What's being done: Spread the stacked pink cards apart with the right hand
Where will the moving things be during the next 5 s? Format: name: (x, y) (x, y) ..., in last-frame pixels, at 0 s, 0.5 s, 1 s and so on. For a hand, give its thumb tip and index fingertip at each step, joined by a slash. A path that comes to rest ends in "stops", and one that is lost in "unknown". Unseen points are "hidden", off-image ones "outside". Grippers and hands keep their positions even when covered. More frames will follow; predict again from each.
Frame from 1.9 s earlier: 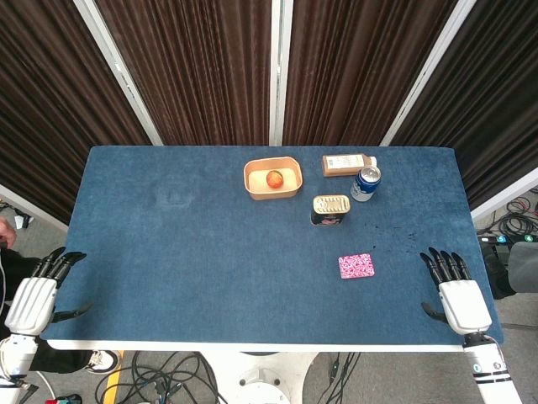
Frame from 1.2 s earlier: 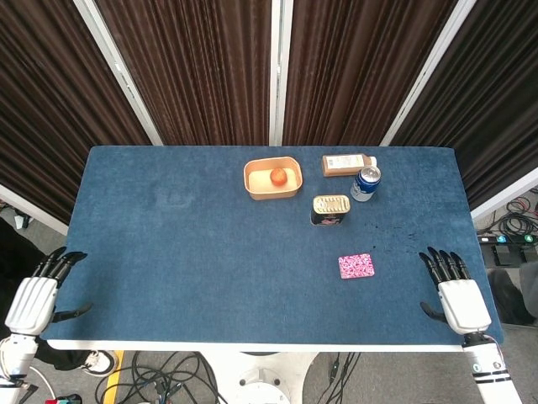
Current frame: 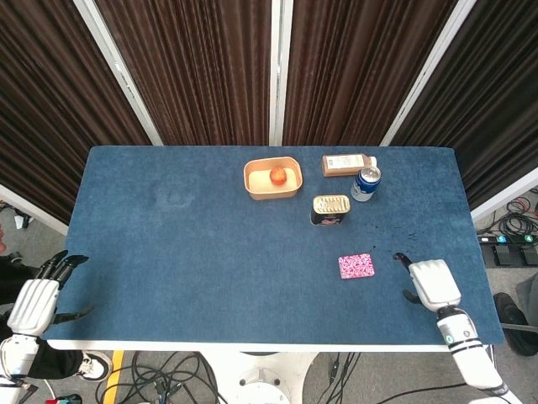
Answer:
pink patterned card: (356, 266) (356, 266) (356, 266) (356, 266) (356, 266) (356, 266) (355, 265) (355, 264) (333, 263) (305, 268) (296, 270)
right robot hand: (403, 290)/(393, 257) (378, 282)/(367, 249) (362, 277)/(351, 247) (359, 279)/(348, 251) (358, 279)/(347, 251) (357, 279)/(346, 253) (357, 278)/(346, 253) (357, 276)/(346, 253) (337, 274)/(324, 250) (308, 279)/(293, 255) (300, 282)/(283, 254)

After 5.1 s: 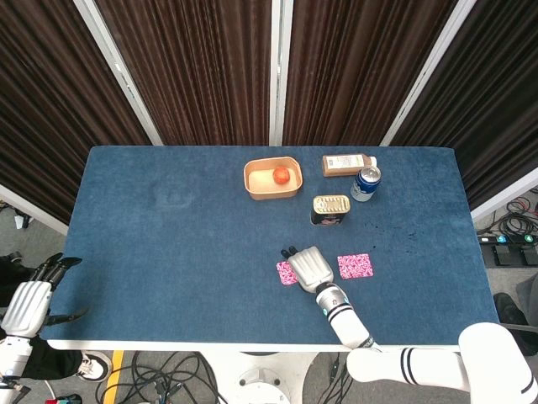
pink patterned card: (356, 266) (356, 266) (356, 266) (356, 266) (356, 266) (356, 266) (355, 264) (344, 256) (329, 245) (323, 242) (322, 244)
right robot hand: (299, 282)/(282, 253) (329, 268)/(313, 237) (351, 275)/(337, 247) (359, 279)/(347, 251) (357, 279)/(346, 253) (357, 279)/(346, 254) (356, 276)/(346, 252) (345, 268)/(335, 243) (331, 257)/(320, 233) (326, 254)/(315, 229) (326, 256)/(315, 230)

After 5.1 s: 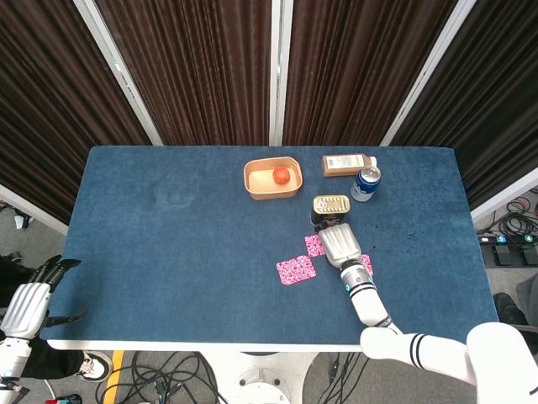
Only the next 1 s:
right robot hand: (326, 256)/(315, 230) (339, 263)/(324, 236) (401, 298)/(388, 251)

